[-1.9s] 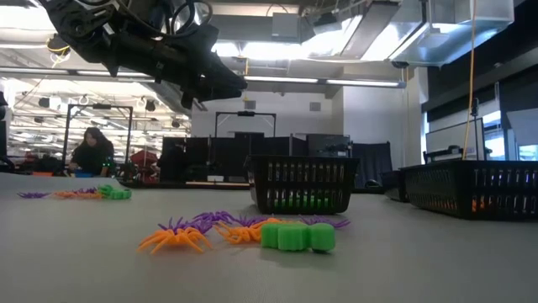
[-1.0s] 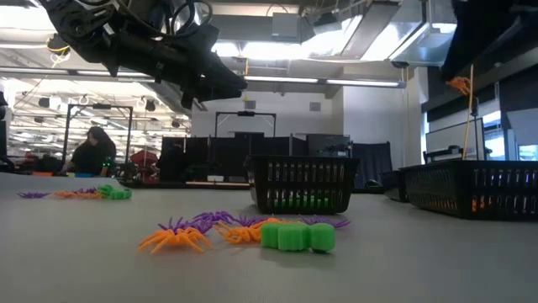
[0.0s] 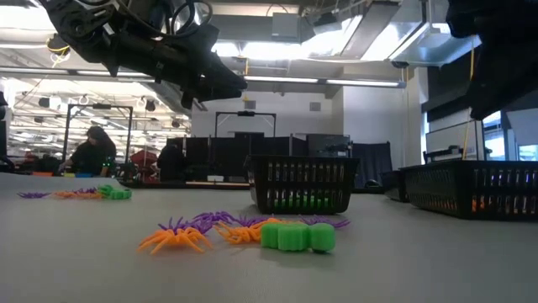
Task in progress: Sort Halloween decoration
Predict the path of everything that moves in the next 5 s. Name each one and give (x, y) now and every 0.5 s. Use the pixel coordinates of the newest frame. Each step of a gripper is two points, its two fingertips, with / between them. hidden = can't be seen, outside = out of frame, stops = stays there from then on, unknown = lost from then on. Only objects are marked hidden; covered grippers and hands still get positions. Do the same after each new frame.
green skeleton toy: hidden hidden hidden hidden hidden hidden hidden hidden (423, 61) (457, 129) (509, 233)
purple toy spider: hidden hidden hidden hidden hidden hidden hidden hidden (417, 85) (465, 153) (535, 247)
green skeleton toy: (298, 237) (298, 237) (298, 237) (298, 237) (298, 237) (298, 237) (294, 237) (290, 238) (290, 238) (288, 238) (284, 239)
orange toy spider: (175, 240) (175, 240) (175, 240) (175, 240) (175, 240) (175, 240) (170, 240) (165, 241) (165, 241) (162, 241) (156, 242)
orange toy spider: (243, 233) (243, 233) (243, 233) (243, 233) (243, 233) (243, 233) (239, 234) (235, 234) (235, 234) (233, 234) (229, 235)
orange toy spider: (274, 228) (274, 228) (274, 228) (274, 228) (274, 228) (274, 228) (271, 229) (268, 229) (268, 229) (267, 229) (263, 230)
purple toy spider: (186, 227) (186, 227) (186, 227) (186, 227) (186, 227) (186, 227) (182, 228) (177, 228) (177, 228) (175, 228) (171, 228)
robot's right gripper: (469, 106)/(476, 118) outside outside outside outside outside outside outside (359, 91)/(357, 91) (534, 128)/(521, 132) outside/(523, 253)

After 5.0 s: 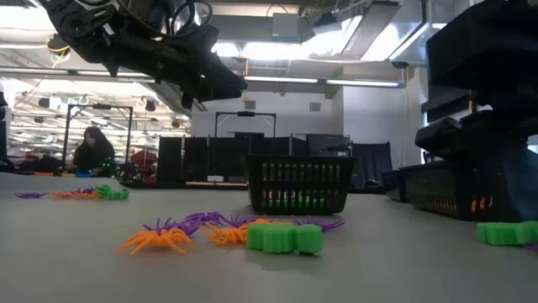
green skeleton toy: (509, 233) (492, 233) (445, 237) (446, 238) (445, 241) (421, 239) (382, 208) (341, 159) (300, 109) (293, 201) (293, 201)
purple toy spider: (535, 247) hidden (536, 236) stops
purple toy spider: (317, 225) (314, 225) (314, 225) (314, 225) (309, 225) stops
green skeleton toy: (284, 239) (280, 239) (280, 239) (280, 239) (273, 239) (268, 239) (270, 239) (272, 239) stops
orange toy spider: (156, 242) (151, 242) (151, 242) (151, 242) (142, 242) (137, 242) (139, 242) (142, 242) stops
orange toy spider: (229, 235) (225, 235) (225, 235) (225, 235) (218, 235) (214, 236) (215, 235) stops
orange toy spider: (263, 230) (260, 230) (260, 230) (259, 230) (253, 230) (250, 230) (251, 230) stops
purple toy spider: (171, 228) (166, 228) (166, 228) (166, 228) (160, 229) (156, 229) (157, 229) stops
robot's right gripper: outside/(523, 253) (524, 236)/(511, 234) (416, 145)/(415, 146) (473, 200)/(438, 202) (495, 282)/(443, 273) (471, 268)/(429, 262) (445, 261)/(443, 261) (406, 145)/(406, 145) (310, 115)/(310, 116) (351, 93)/(336, 107) outside

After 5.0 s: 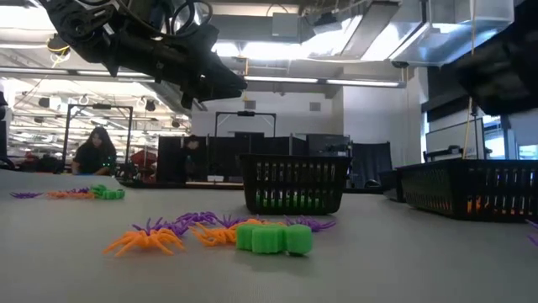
purple toy spider: (536, 240) (525, 240) (513, 240) (504, 241) (493, 238) (457, 152) hidden hidden hidden hidden hidden
robot's right gripper: outside outside (532, 194)/(530, 193) (534, 132)/(512, 134) (536, 273)/(498, 258) (486, 191)/(485, 191) (434, 41)/(433, 41) (440, 99)/(440, 99) (428, 127)/(428, 128) (400, 103)/(404, 112) (401, 13)/(394, 28)

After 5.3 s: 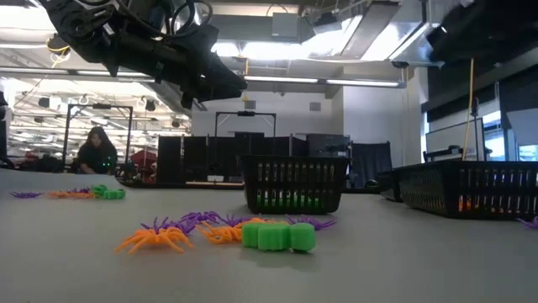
orange toy spider: (472, 204) (472, 204) (472, 204) hidden hidden (445, 203) stops
black plastic basket: (469, 190) (469, 190) (469, 190) (464, 185) (459, 179) (455, 186) stops
robot's right gripper: (451, 47)/(433, 60) outside outside outside/(524, 202) outside/(526, 219) outside outside (474, 73)/(474, 73) (446, 23)/(446, 23) (517, 160)/(505, 160) outside/(529, 239)

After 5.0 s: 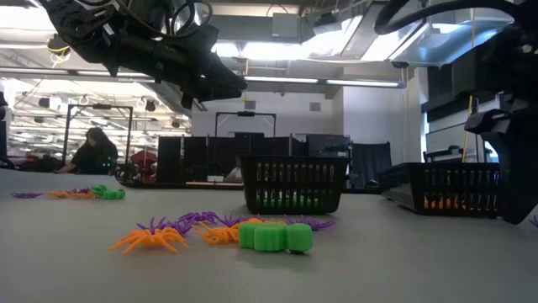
purple toy spider: (535, 222) (528, 173) (509, 118) (453, 58) hidden hidden hidden hidden hidden hidden hidden
robot's right gripper: outside/(529, 239) outside (477, 94)/(477, 94) (422, 75)/(422, 75) (421, 117)/(425, 120) (419, 110)/(424, 121) (402, 79)/(404, 94) (377, 33)/(374, 56) (360, 67)/(351, 85) (321, 69)/(313, 93) (351, 86)/(336, 107)

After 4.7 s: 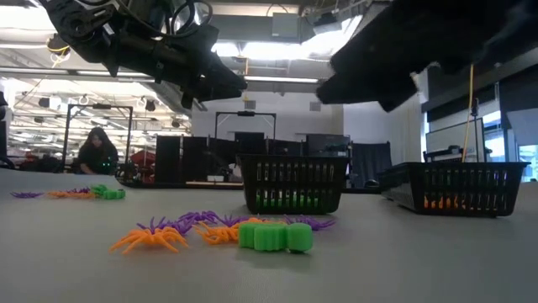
green skeleton toy: (293, 201) (293, 201) (291, 201) (284, 201) (277, 200) stops
purple toy spider: (308, 223) (308, 223) (305, 223) (287, 221) (269, 219) (294, 189) (349, 140) (382, 110) hidden hidden hidden
black plastic basket: (293, 184) (293, 184) (292, 184) (284, 184) (277, 184) stops
green skeleton toy: (276, 237) (276, 237) (274, 238) (267, 239) (259, 239) stops
orange toy spider: (150, 240) (150, 240) (147, 240) (133, 241) (120, 242) (107, 243) (96, 244) (89, 245) stops
orange toy spider: (222, 234) (222, 234) (218, 234) (196, 235) (174, 236) (161, 237) (154, 238) stops
orange toy spider: (256, 229) (256, 229) (252, 229) (232, 231) (213, 232) (203, 234) (200, 235) stops
purple toy spider: (165, 227) (165, 227) (163, 227) (155, 228) (148, 228) stops
robot's right gripper: (334, 69)/(321, 96) (352, 126)/(342, 133) (366, 160)/(349, 160) (320, 225)/(311, 216) (296, 239)/(292, 235) (293, 155)/(293, 155) (357, 62)/(357, 62) (395, 117)/(396, 118) (377, 98)/(381, 108) (370, 22)/(363, 41) outside/(307, 13)

